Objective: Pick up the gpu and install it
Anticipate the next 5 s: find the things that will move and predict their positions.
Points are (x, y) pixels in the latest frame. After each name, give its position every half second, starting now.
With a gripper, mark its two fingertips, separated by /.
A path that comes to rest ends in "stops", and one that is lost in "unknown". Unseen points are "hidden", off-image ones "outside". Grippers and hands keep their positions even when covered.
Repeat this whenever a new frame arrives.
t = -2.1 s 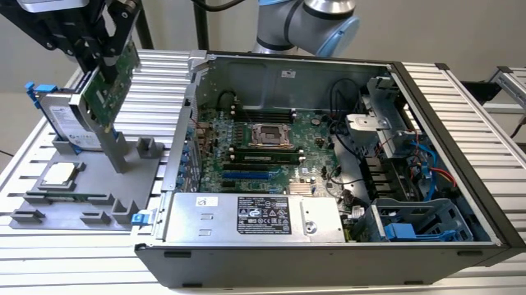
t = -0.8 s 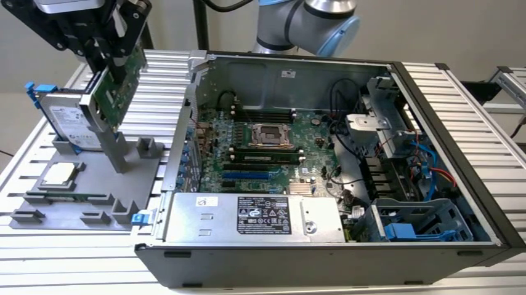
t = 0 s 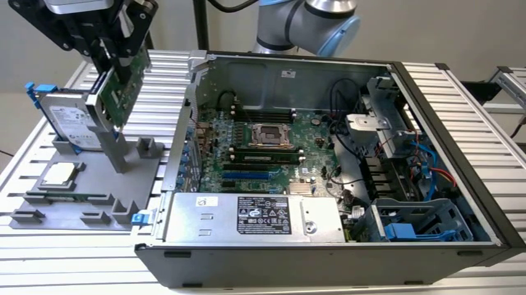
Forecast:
graphics card: (119, 89) (120, 89) (121, 89) (122, 89) (126, 90) (131, 90) (136, 90) (140, 90) (145, 90) (150, 91) (155, 91)
gripper: (120, 80)/(120, 80) (121, 80)/(121, 80) (121, 80)/(121, 80) (123, 80)/(123, 80) (126, 80)/(126, 80) (131, 80)/(131, 80) (137, 80)/(137, 80) (142, 80)/(142, 80) (147, 81)/(147, 81) (152, 81)/(152, 81) (157, 81)/(157, 81)

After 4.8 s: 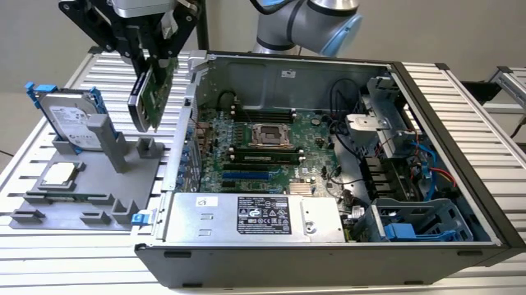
graphics card: (153, 91) (158, 91) (162, 91) (166, 91) (170, 91) (174, 92) (178, 92) (182, 92) (187, 92) (191, 92) (195, 92)
gripper: (155, 81)/(155, 81) (160, 81)/(160, 81) (165, 81)/(165, 81) (170, 81)/(170, 81) (174, 81)/(174, 81) (179, 81)/(179, 81) (183, 82)/(183, 82) (188, 82)/(188, 82) (193, 82)/(193, 82) (197, 82)/(197, 82) (201, 82)/(201, 82)

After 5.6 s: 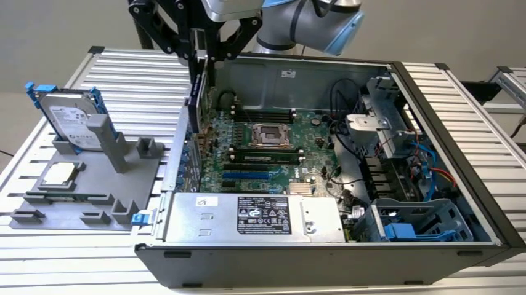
graphics card: (200, 92) (203, 92) (207, 92) (211, 92) (214, 92) (218, 92) (222, 92) (226, 92) (230, 92) (234, 93) (238, 93)
gripper: (206, 82)/(206, 82) (210, 82)/(210, 82) (213, 82)/(213, 82) (216, 82)/(216, 82) (220, 83)/(220, 83) (224, 83)/(224, 83) (227, 83)/(227, 83) (231, 83)/(231, 83) (234, 83)/(234, 83) (238, 83)/(238, 83) (241, 83)/(241, 83)

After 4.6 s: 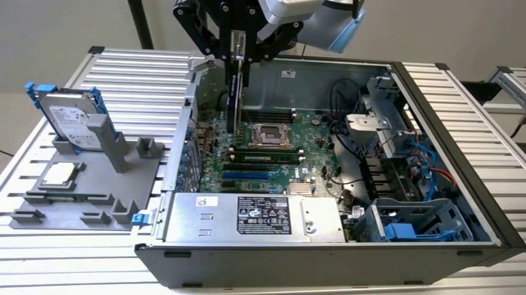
graphics card: (235, 93) (238, 93) (242, 93) (246, 93) (250, 93) (256, 93) (261, 93) (265, 93) (270, 93) (274, 93) (278, 93)
gripper: (239, 83)/(239, 83) (241, 83)/(241, 83) (244, 83)/(244, 83) (247, 83)/(247, 83) (252, 83)/(252, 83) (257, 84)/(257, 84) (263, 84)/(263, 84) (267, 84)/(267, 84) (271, 84)/(271, 84) (275, 84)/(275, 84) (279, 84)/(279, 84)

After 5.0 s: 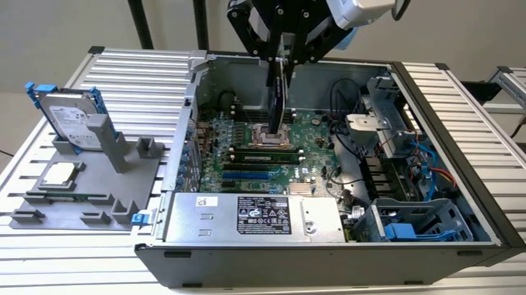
graphics card: (278, 93) (281, 93) (285, 93) (288, 93) (291, 93) stops
gripper: (279, 84)/(279, 84) (282, 84)/(282, 84) (285, 84)/(285, 84) (288, 84)/(288, 84) (292, 84)/(292, 84) stops

